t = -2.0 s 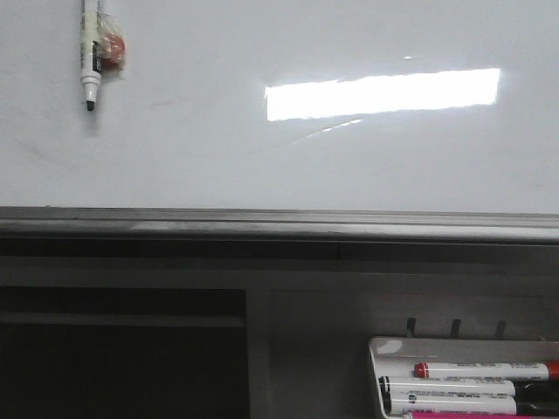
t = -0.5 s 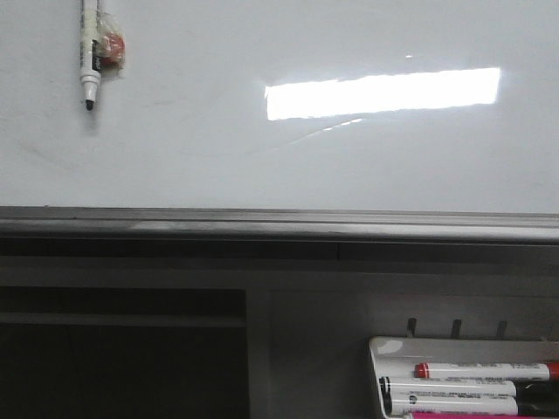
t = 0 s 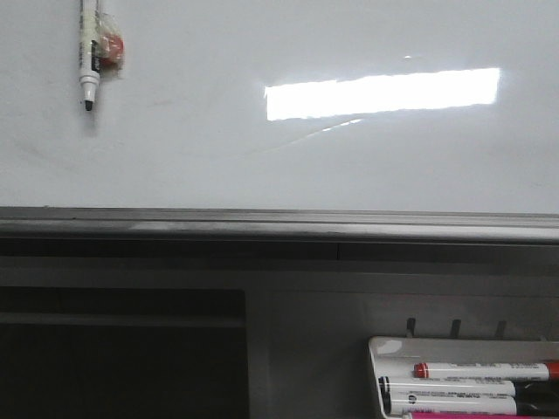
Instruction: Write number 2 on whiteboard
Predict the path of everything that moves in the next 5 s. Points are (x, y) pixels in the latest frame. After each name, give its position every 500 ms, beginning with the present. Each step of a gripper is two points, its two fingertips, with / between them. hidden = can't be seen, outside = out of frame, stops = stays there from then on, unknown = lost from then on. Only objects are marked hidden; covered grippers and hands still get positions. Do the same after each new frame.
black whiteboard marker with taped red magnet: (93, 48) (92, 48) (96, 48) (103, 47) hidden hidden hidden hidden hidden hidden (162, 19)
black robot gripper: outside outside (118, 60)/(79, 69) (121, 72)/(89, 74) outside outside outside outside outside outside (168, 28)/(155, 14)

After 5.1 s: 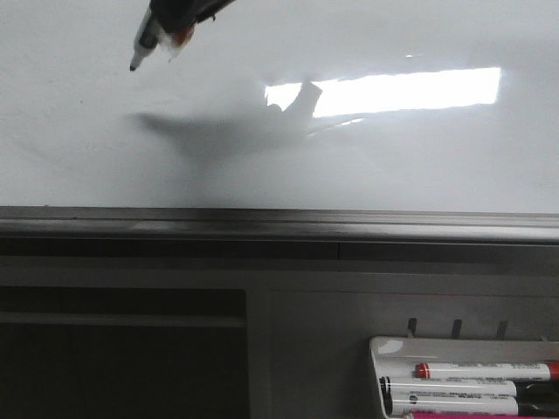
black whiteboard marker with taped red magnet: (162, 19) (158, 48) (215, 24) (238, 44) (217, 120) (335, 72) (399, 49) hidden hidden hidden hidden
black robot gripper: (168, 28)/(155, 14) (162, 64)/(148, 49) outside outside (218, 126)/(207, 110) (340, 71)/(329, 57) (406, 45)/(395, 31) outside outside outside outside

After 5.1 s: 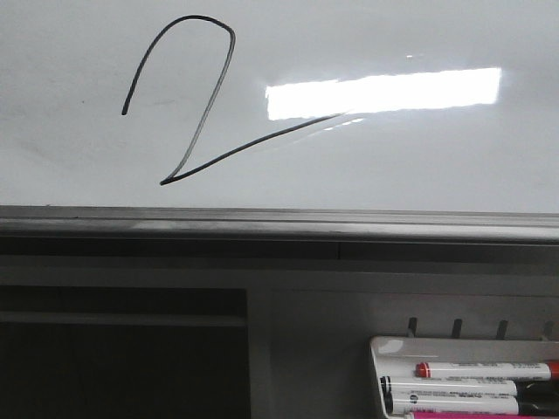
black whiteboard marker with taped red magnet: hidden hidden (30, 14) (56, 62) (59, 62) (68, 64) (71, 67) (68, 65) (65, 63) stops
black robot gripper: outside outside outside (72, 84)/(37, 85) (76, 85)/(42, 87) (84, 87)/(51, 89) (88, 90)/(54, 93) (93, 88)/(50, 93) (91, 57)/(30, 68) (84, 16)/(5, 35) outside

